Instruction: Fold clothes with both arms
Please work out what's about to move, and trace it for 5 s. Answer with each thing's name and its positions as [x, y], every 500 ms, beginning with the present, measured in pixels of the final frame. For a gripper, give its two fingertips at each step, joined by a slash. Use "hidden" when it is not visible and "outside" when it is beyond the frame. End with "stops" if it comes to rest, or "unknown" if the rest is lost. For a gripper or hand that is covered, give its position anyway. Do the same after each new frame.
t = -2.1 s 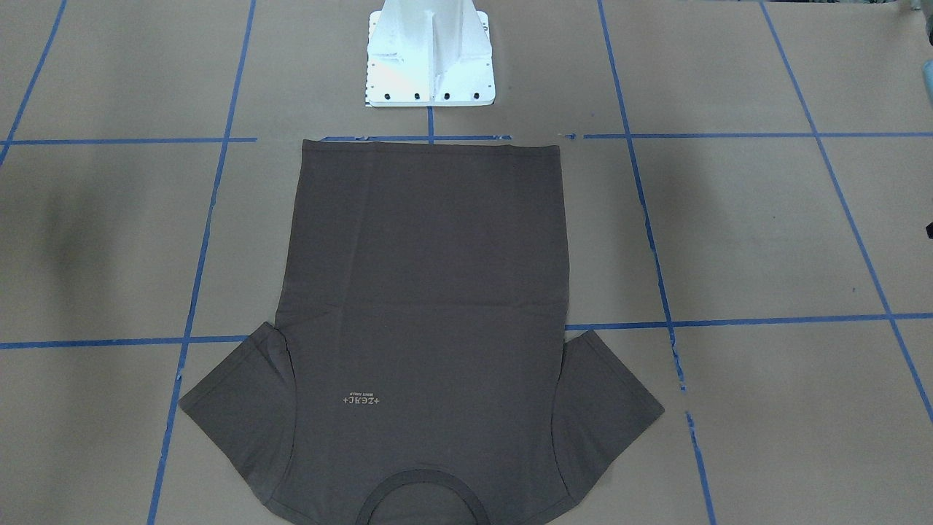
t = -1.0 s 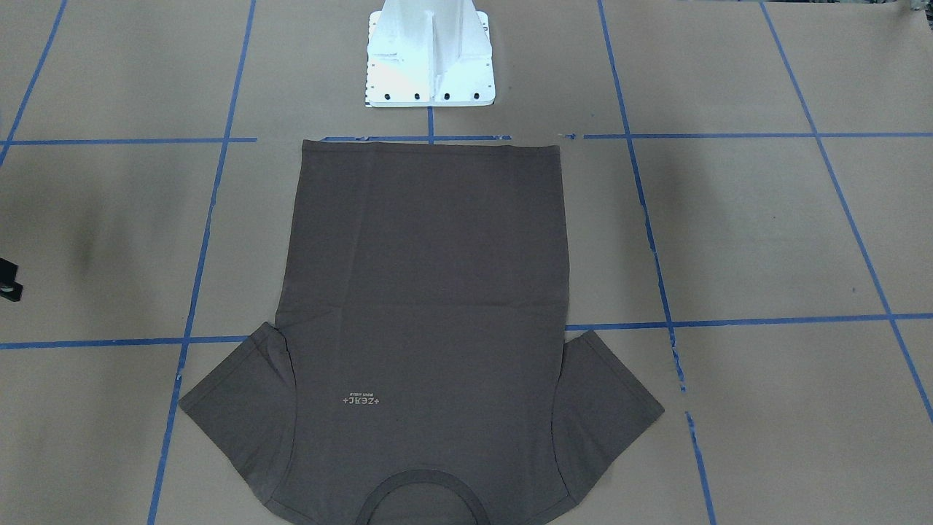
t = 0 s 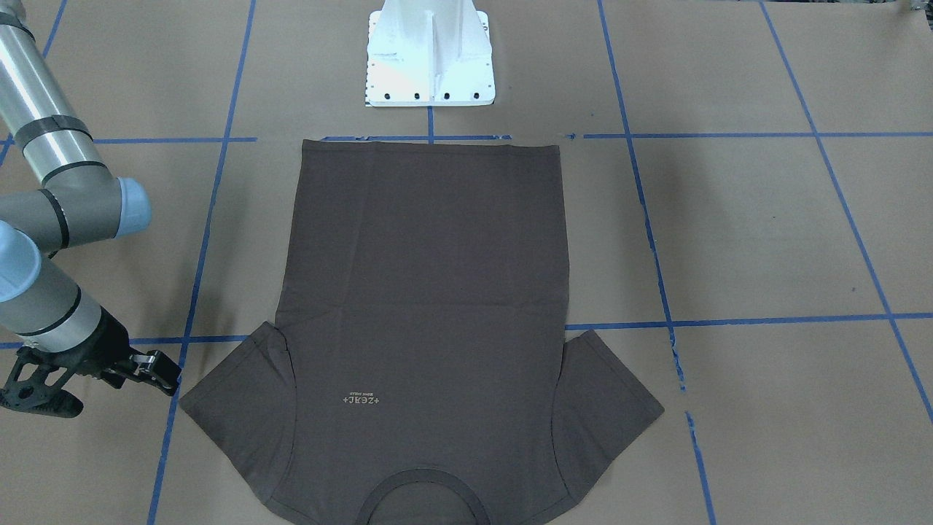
robot's right gripper: [174, 393]/[124, 386] [201, 407]/[156, 399] [205, 411]/[170, 405] [188, 409]/[188, 409] [189, 410]/[187, 409] [201, 411]/[171, 405] [201, 410]/[171, 404] [195, 409]/[177, 405] [198, 411]/[197, 411] [286, 413]/[284, 413] [343, 417]/[341, 417]

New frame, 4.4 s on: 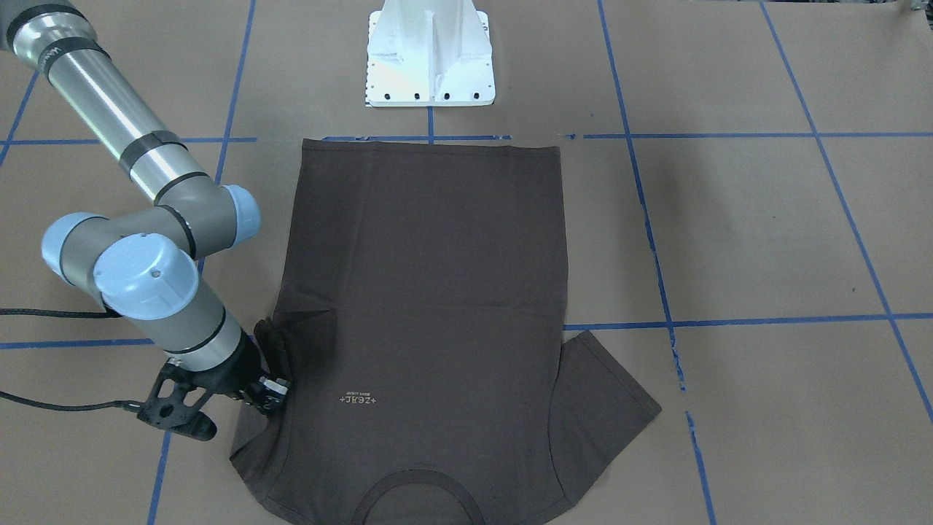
robot's left gripper: outside outside outside/[907, 223] [794, 303]/[745, 289] [719, 377]/[667, 375] [701, 416]/[654, 420] [679, 412]/[641, 417] [671, 408]/[637, 412] [666, 408]/[640, 411] [665, 408]/[645, 410] [660, 408]/[649, 410]
robot's right gripper: [269, 413]/[267, 413] [338, 418]/[337, 417] [378, 399]/[344, 392] [335, 339]/[281, 333] [256, 307]/[204, 302] [217, 298]/[165, 295] stops

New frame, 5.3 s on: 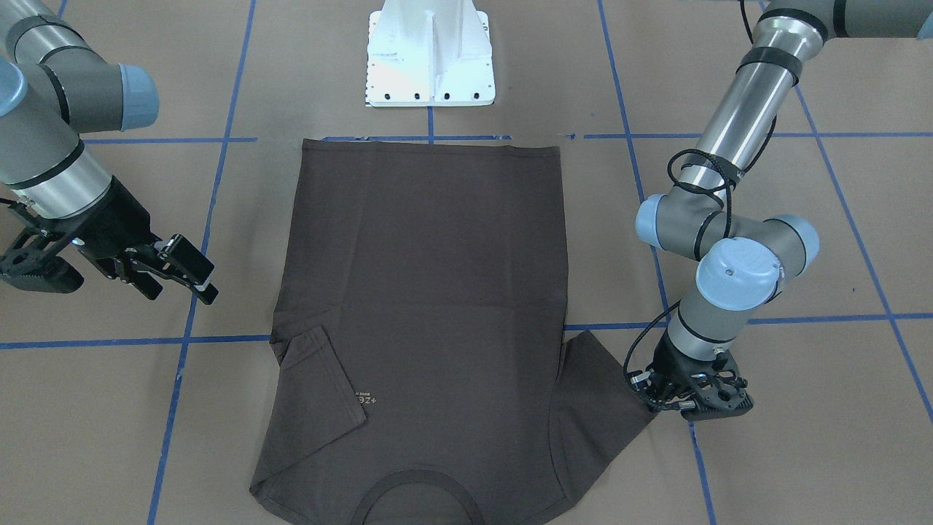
robot's left gripper: [653, 409]/[652, 409] [651, 411]/[649, 411] [668, 407]/[642, 410] [667, 407]/[643, 409] [655, 407]/[642, 409] [628, 411]/[627, 411] [565, 403]/[564, 403] [527, 411]/[526, 411] [502, 404]/[484, 406] [522, 318]/[493, 314] [545, 250]/[520, 242]
robot's right gripper: [213, 301]/[161, 298] [213, 303]/[161, 299] [213, 304]/[161, 300] [214, 305]/[162, 301] [215, 306]/[164, 301] [213, 310]/[162, 305] [213, 310]/[161, 305] [212, 311]/[160, 306] [214, 306]/[164, 300] [292, 249]/[247, 242] [353, 179]/[310, 169]

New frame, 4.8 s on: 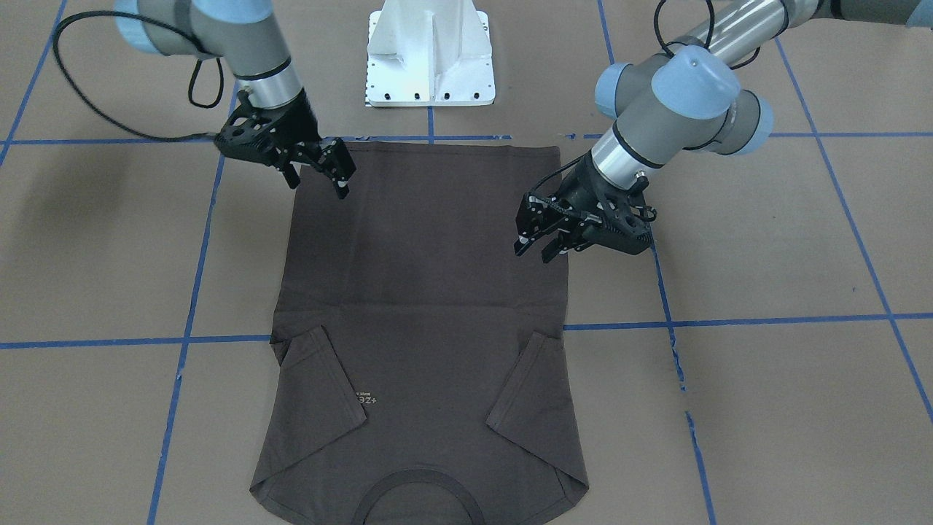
robot's left gripper: [542, 261]/[516, 254] [548, 247]/[523, 238] [549, 247]/[523, 238] [549, 247]/[523, 239] [552, 248]/[525, 240] [554, 245]/[526, 237] [569, 184]/[543, 180] [567, 149]/[545, 151] [558, 154]/[536, 158] stops
robot's right gripper: [344, 198]/[299, 189] [345, 163]/[309, 149] [320, 158]/[293, 141] [320, 151]/[296, 137] [313, 149]/[304, 144] [312, 143]/[312, 143] [314, 136]/[314, 135] stops

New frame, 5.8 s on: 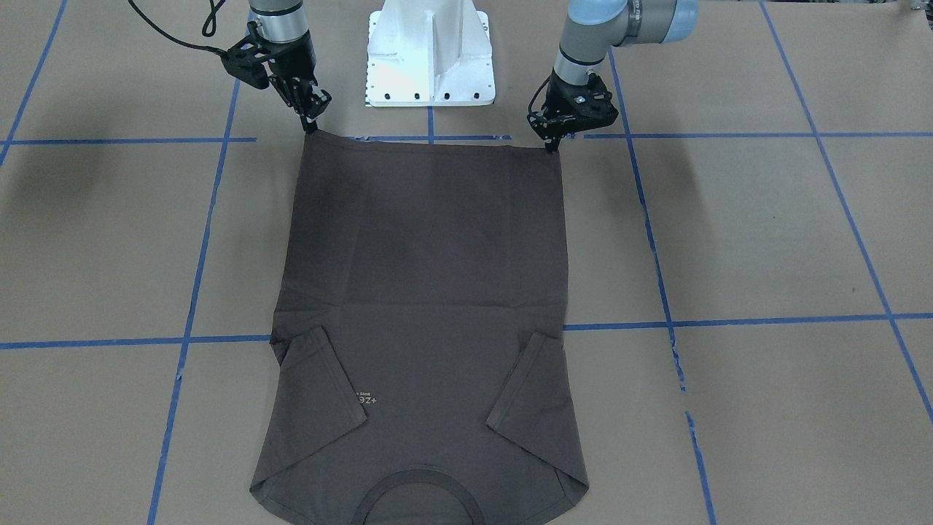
dark brown T-shirt: [423, 344] [423, 326] [423, 308] [423, 289] [426, 321] [429, 342] [432, 352] [434, 357] stops
robot's left gripper: [555, 151]/[543, 153] [538, 137]/[537, 137] [529, 103]/[528, 103] [527, 77]/[526, 77] [551, 186]/[551, 187] [586, 301]/[585, 301] [611, 352]/[611, 353] [600, 387]/[600, 388] [603, 395]/[600, 396] [610, 393]/[594, 397] [613, 386]/[597, 389]
robot's right gripper: [312, 134]/[312, 133] [312, 128]/[311, 128] [298, 115]/[298, 115] [289, 99]/[288, 99] [295, 185]/[294, 184] [255, 311]/[254, 311] [267, 388]/[266, 387] [275, 409]/[274, 409] [287, 416]/[283, 414] [309, 402]/[281, 388] [312, 311]/[282, 299]

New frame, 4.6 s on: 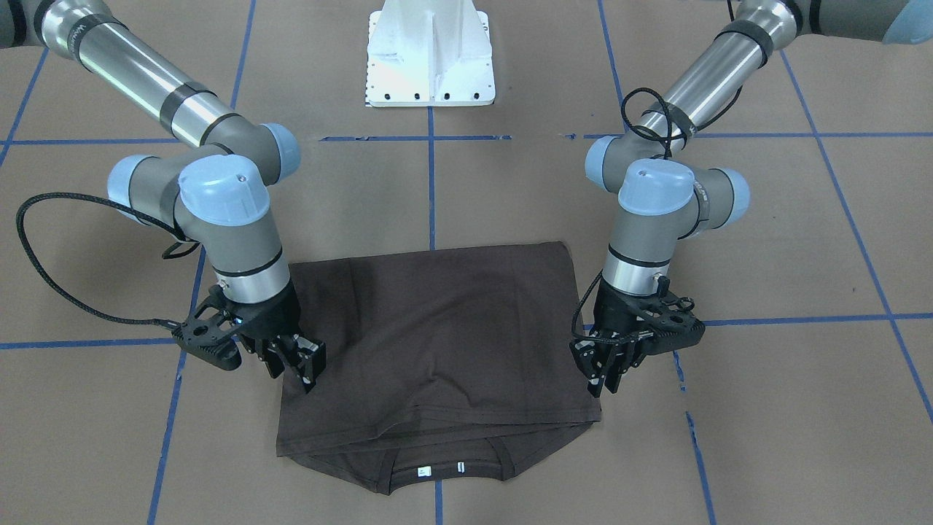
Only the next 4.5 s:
dark brown T-shirt: [436, 360] [436, 360] [436, 360] [436, 360] [426, 331] [415, 301] [401, 263] [391, 238] stops
robot's left gripper: [610, 392]/[594, 396] [613, 386]/[597, 389] [613, 385]/[597, 388] [612, 385]/[597, 388] [610, 385]/[595, 388] [599, 379]/[583, 382] [571, 332]/[556, 332] [566, 248]/[546, 248] [548, 210]/[524, 213] [542, 214]/[520, 218]
robot's right gripper: [310, 392]/[281, 379] [313, 304]/[282, 291] [310, 286]/[280, 273] [304, 284]/[278, 273] [299, 275]/[296, 274] [313, 197]/[312, 197] [351, 92]/[349, 92] [350, 117]/[319, 109] [336, 164]/[299, 156] [340, 173]/[301, 165]

